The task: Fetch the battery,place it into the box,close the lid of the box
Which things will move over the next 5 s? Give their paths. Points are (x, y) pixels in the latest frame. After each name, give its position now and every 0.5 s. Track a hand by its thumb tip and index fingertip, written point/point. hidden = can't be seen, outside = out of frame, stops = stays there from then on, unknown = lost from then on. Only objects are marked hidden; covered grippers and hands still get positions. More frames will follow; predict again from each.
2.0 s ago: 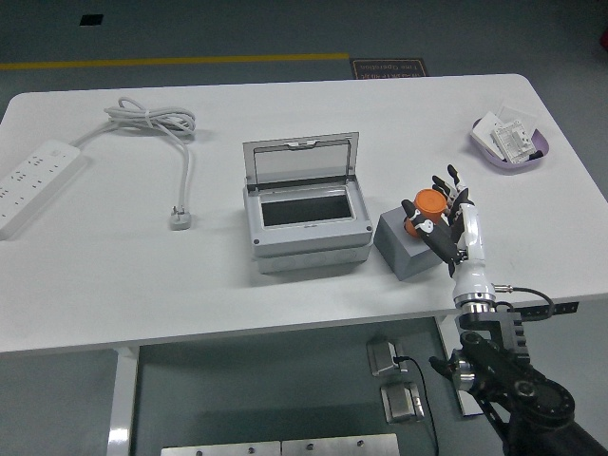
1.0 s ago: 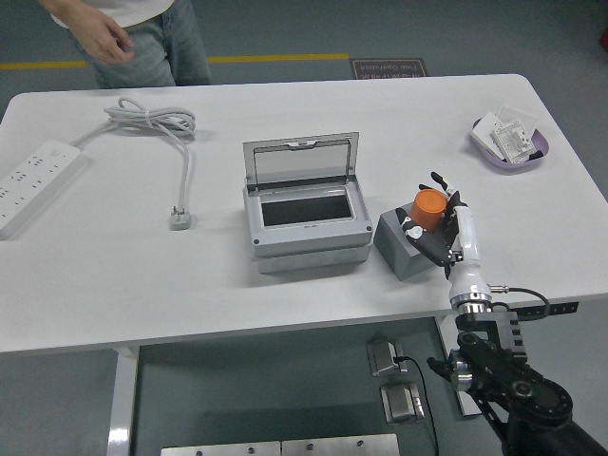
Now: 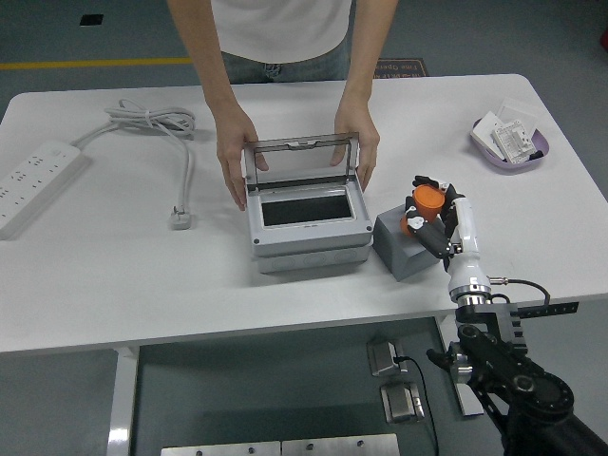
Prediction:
black and white robot hand: (409, 199)/(415, 180) (424, 189)/(410, 180) (422, 190)/(407, 184) (410, 191)/(421, 168) (409, 183)/(432, 159) (402, 184)/(427, 159) (395, 189)/(422, 162) (391, 199)/(422, 165) (400, 202)/(413, 170) (402, 201)/(410, 174) (405, 199)/(405, 184)

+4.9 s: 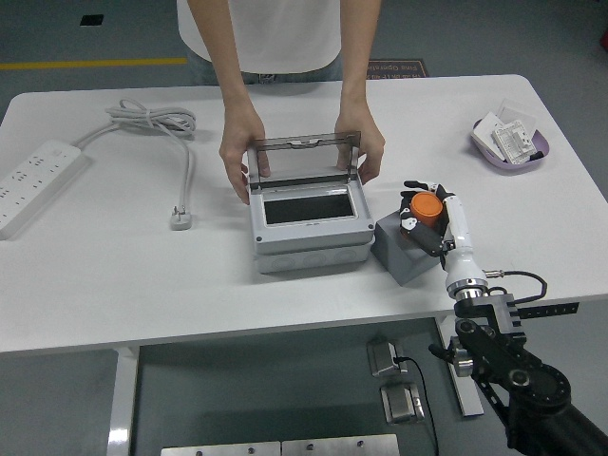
orange cylindrical battery: (421, 217) (422, 217) (423, 213) (421, 190) (394, 167) (356, 160) (315, 177) (312, 178) (313, 187) (313, 183) (299, 220)
black and white robot hand: (405, 199)/(406, 183) (406, 197)/(404, 188) (405, 195)/(403, 183) (400, 179)/(398, 166) (368, 164)/(365, 148) (326, 166)/(321, 149) (291, 189)/(281, 173) (287, 191)/(277, 175) (291, 202)/(279, 184) (280, 190)/(275, 168) (267, 194)/(275, 160)

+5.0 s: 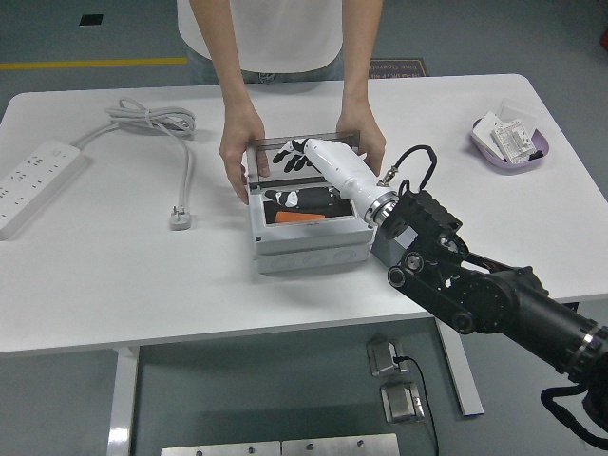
transparent box lid: (303, 160) (303, 160) (303, 160) (303, 163) (304, 171) (307, 190) (308, 200) stops
black and white robot hand: (267, 194)/(275, 160) (266, 160)/(275, 129) (278, 147)/(290, 120) (279, 153)/(290, 126) (273, 176)/(282, 147) (273, 196)/(282, 165) (299, 197)/(310, 167) (371, 168)/(389, 141) (443, 136)/(466, 113) (486, 123)/(497, 105) (535, 114)/(524, 105)
human hand on the left: (265, 175)/(247, 202) (265, 175)/(247, 202) (265, 175)/(247, 202) (265, 175)/(247, 202) (265, 175)/(247, 202) (265, 175)/(247, 202) (228, 105)/(226, 130) outside outside outside outside
human hand on the right: (341, 167)/(361, 183) (341, 167)/(361, 183) (341, 167)/(361, 183) (341, 167)/(361, 183) (342, 167)/(362, 183) (344, 166)/(365, 183) (340, 157)/(367, 168) outside outside outside outside

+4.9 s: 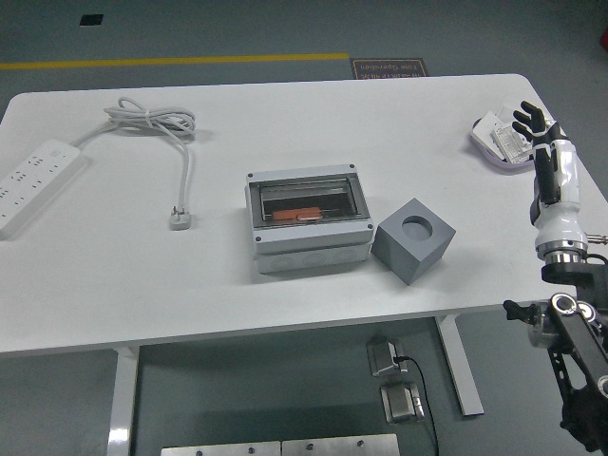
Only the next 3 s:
black and white robot hand: (537, 114)/(523, 105) (530, 116)/(530, 105) (538, 96)/(556, 76) (556, 79)/(581, 53) (568, 76)/(586, 49) (580, 84)/(582, 62) (594, 93)/(579, 76)

